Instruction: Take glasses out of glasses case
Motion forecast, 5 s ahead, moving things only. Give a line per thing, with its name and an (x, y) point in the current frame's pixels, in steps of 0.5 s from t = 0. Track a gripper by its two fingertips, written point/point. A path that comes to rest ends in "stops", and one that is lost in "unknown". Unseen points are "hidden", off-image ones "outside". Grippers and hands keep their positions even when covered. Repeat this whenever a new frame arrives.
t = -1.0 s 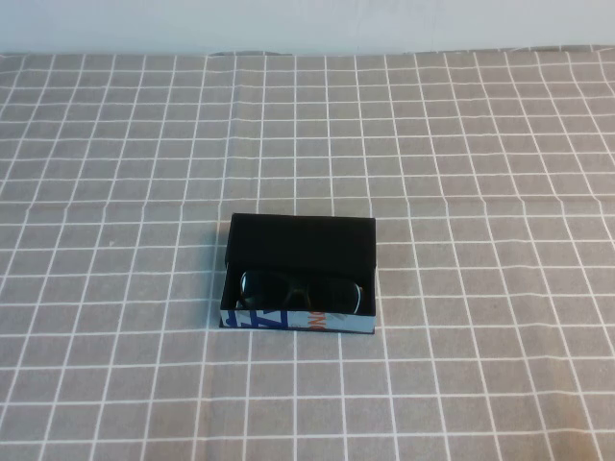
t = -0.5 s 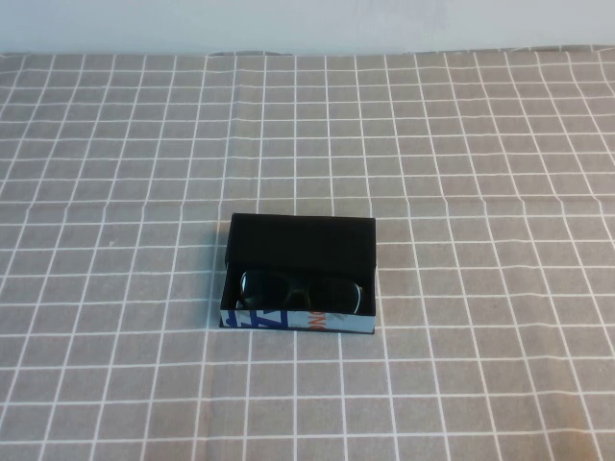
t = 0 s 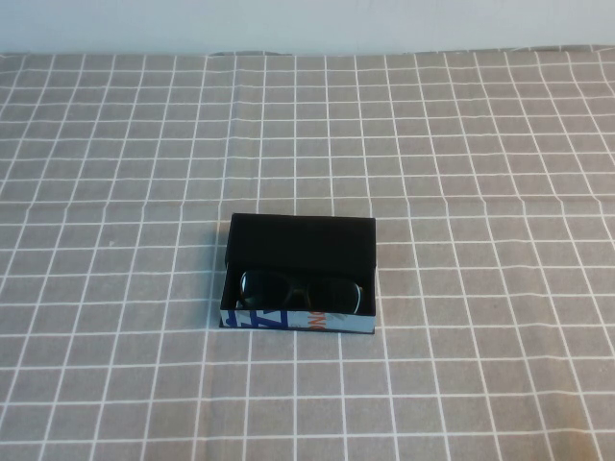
black sunglasses: (301, 293) (301, 293) (301, 293) (301, 293) (304, 303) (304, 303) (304, 303) (304, 300) (340, 310) (429, 347) (465, 371)
robot's right gripper: outside outside outside (512, 290)/(512, 290) (322, 298)/(326, 286) (296, 302)/(302, 273) (300, 306)/(305, 279) (302, 313)/(307, 288) (308, 278)/(308, 275) (426, 273)/(429, 273) (457, 371)/(464, 373)

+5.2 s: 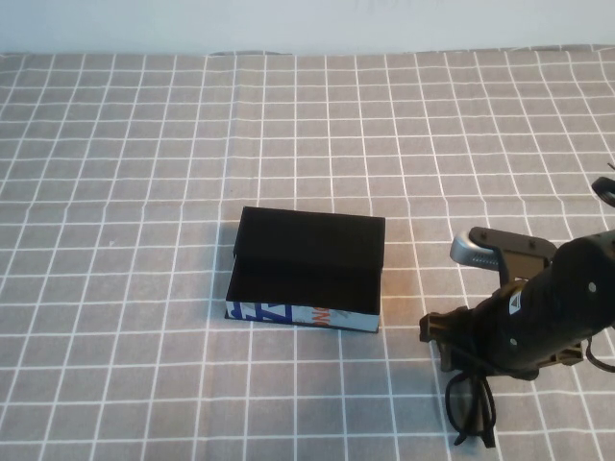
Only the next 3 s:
robot's right gripper: (446, 369)/(473, 374) (508, 365)/(515, 365) outside outside outside outside outside

